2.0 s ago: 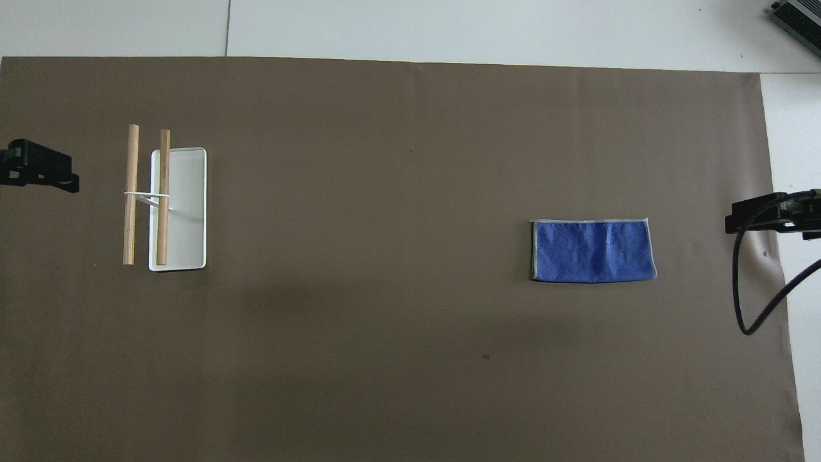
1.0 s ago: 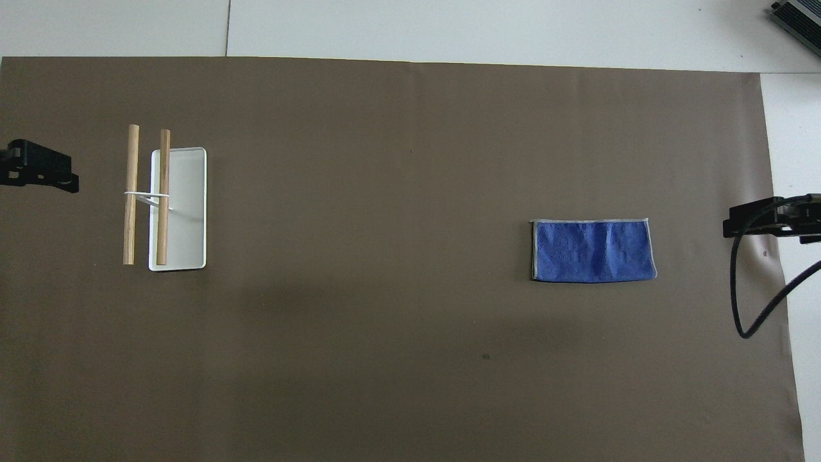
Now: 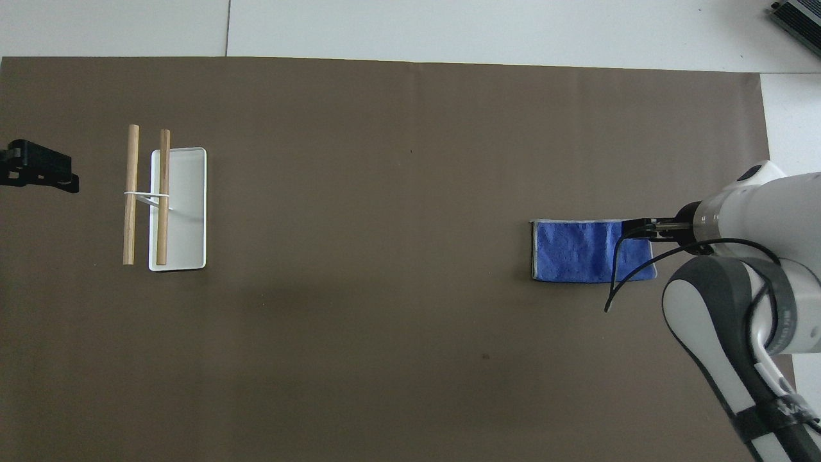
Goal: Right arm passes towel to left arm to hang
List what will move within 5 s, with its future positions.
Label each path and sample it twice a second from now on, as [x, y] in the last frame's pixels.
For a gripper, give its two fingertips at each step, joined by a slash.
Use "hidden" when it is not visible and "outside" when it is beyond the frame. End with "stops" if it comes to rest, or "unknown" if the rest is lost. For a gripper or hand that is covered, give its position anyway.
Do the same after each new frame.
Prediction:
blue towel: [593, 250] [593, 250] [593, 250] [593, 249] [583, 236] [570, 201] [513, 170] [438, 163] [363, 160] [305, 156] [276, 164]
robot's left gripper: [65, 185]/outside [68, 184]/outside [65, 183]/outside [66, 184]/outside [67, 184]/outside [71, 190]/outside [88, 191]/[16, 204] [105, 149]/[49, 186] [124, 149]/[86, 198] [145, 143]/[119, 198] [161, 140]/[149, 199]
robot's right gripper: [678, 233]/[626, 231] [639, 243]/[594, 241] [631, 256]/[588, 257] [621, 258]/[592, 258] [597, 245]/[595, 245] [586, 205]/[584, 205] [525, 174]/[523, 173] [442, 164]/[441, 163] [369, 156]/[368, 154] [324, 148]/[324, 145] [304, 147]/[304, 144]

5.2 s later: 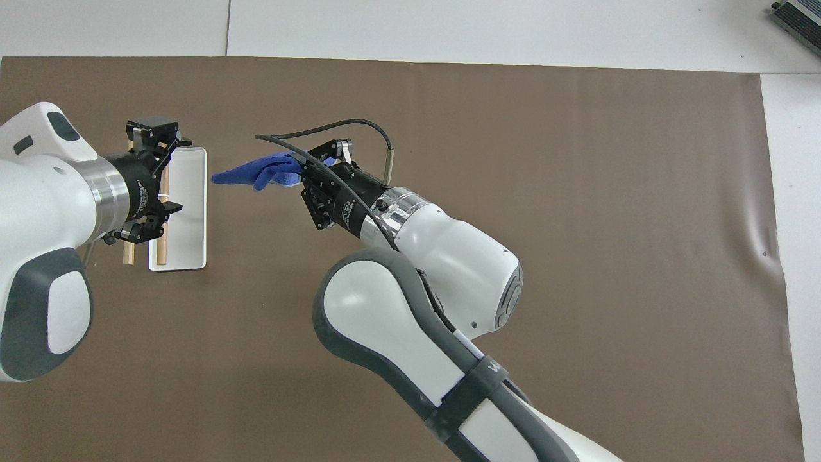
blue towel: [266, 169] [255, 168] [250, 164] [248, 162] [254, 169] [255, 179] [227, 178] [194, 170] [167, 173] [146, 178] [129, 180]
robot's left gripper: [181, 142]/[173, 202] [215, 144]/[213, 203] [227, 144]/[225, 200] [231, 155]/[228, 181] [226, 156]/[225, 158] [222, 152]/[221, 153] [202, 145]/[202, 147] [157, 136]/[157, 137] [113, 138]/[113, 139] [91, 149]/[91, 151] [62, 156]/[61, 157]
robot's right gripper: [289, 160]/[289, 158] [276, 159]/[276, 156] [266, 147]/[266, 144] [266, 147]/[266, 144] [268, 145]/[268, 143] [295, 157]/[294, 113] [408, 144]/[387, 109] [466, 126]/[433, 105] [546, 124]/[505, 121] [631, 148]/[583, 149] [681, 171]/[627, 162]

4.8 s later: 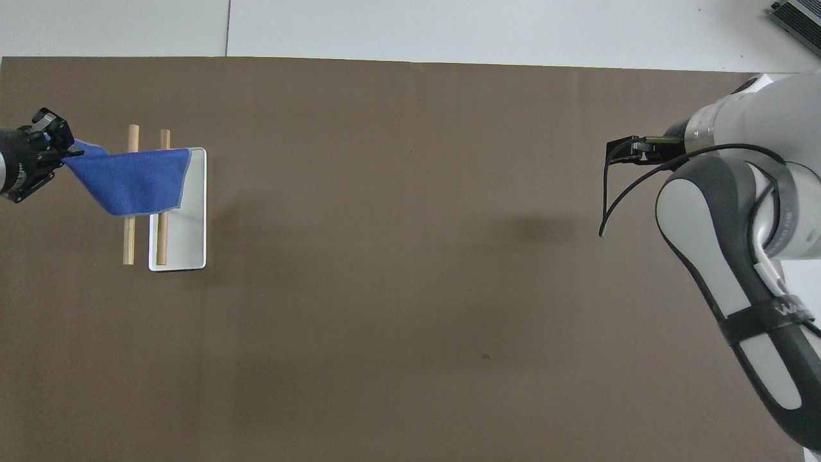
blue towel: [132, 178] [126, 181] [131, 178] [136, 175] [140, 175] [144, 178] [147, 182] [148, 184] [153, 185] stops
robot's left gripper: [67, 150]/[67, 151] [51, 160]/[50, 161] [59, 150]/[58, 151] [70, 139]/[69, 140] [80, 136]/[79, 137] [88, 140]/[87, 141] [98, 149]/[97, 150] [101, 145]/[96, 152] [98, 120]/[72, 157] [90, 115]/[62, 152] [103, 136]/[64, 162]
robot's right gripper: [661, 163]/[609, 158] [743, 184]/[684, 171] [787, 213]/[723, 198] [784, 220]/[720, 206] [783, 217]/[718, 207] [775, 217]/[710, 208] [783, 219]/[718, 208] [805, 221]/[734, 214] stops

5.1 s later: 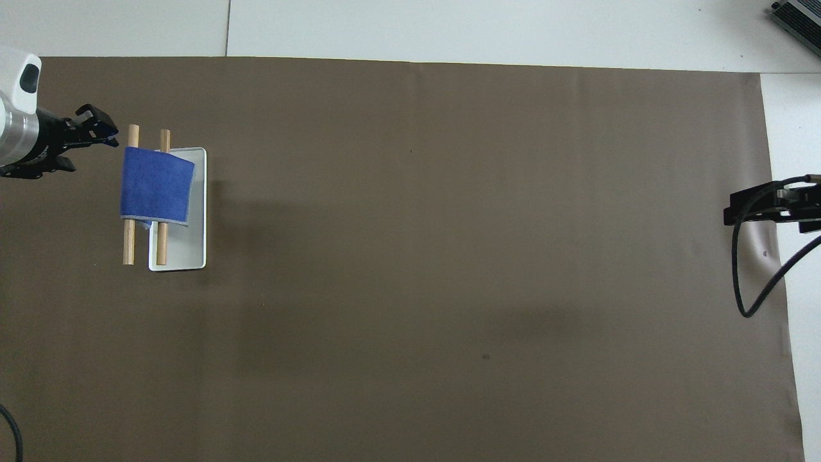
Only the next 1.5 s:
robot's left gripper: [106, 140]/[65, 164] [125, 160]/[81, 176] [102, 179]/[54, 188] [107, 180]/[34, 193]

